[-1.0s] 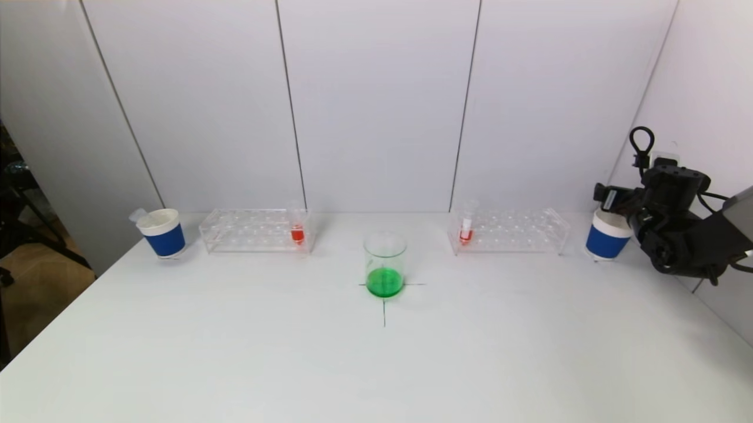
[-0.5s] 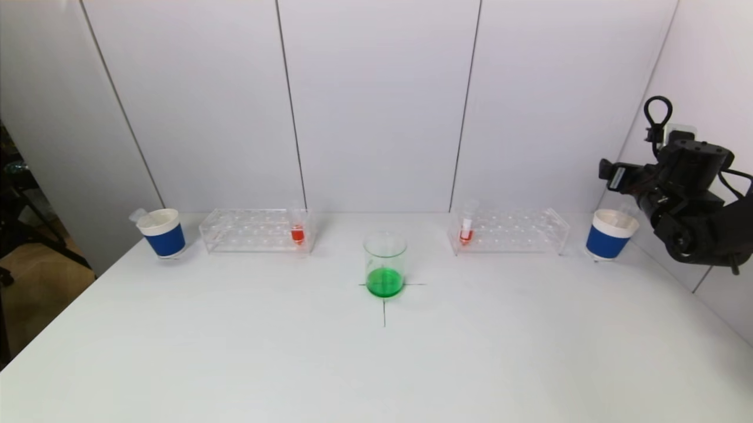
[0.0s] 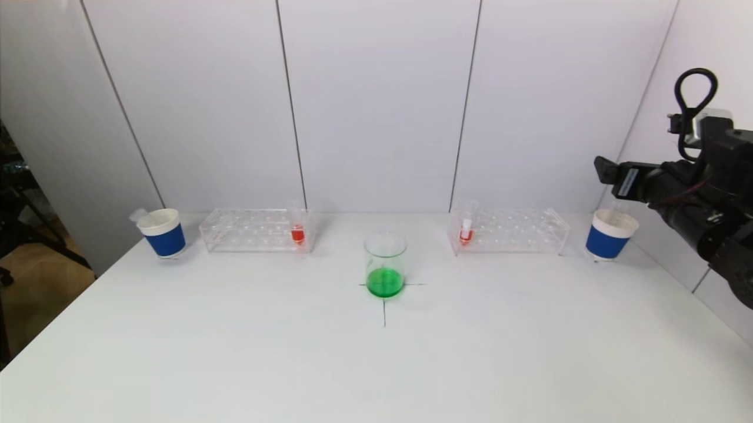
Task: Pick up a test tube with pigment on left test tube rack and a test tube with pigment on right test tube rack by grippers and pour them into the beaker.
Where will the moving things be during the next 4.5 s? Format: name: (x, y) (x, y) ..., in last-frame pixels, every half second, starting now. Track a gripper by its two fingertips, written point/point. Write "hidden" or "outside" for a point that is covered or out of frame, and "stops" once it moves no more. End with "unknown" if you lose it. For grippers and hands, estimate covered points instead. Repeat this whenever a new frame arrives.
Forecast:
robot's right gripper: (607, 155)/(676, 164) (671, 180)/outside outside outside outside outside outside stops

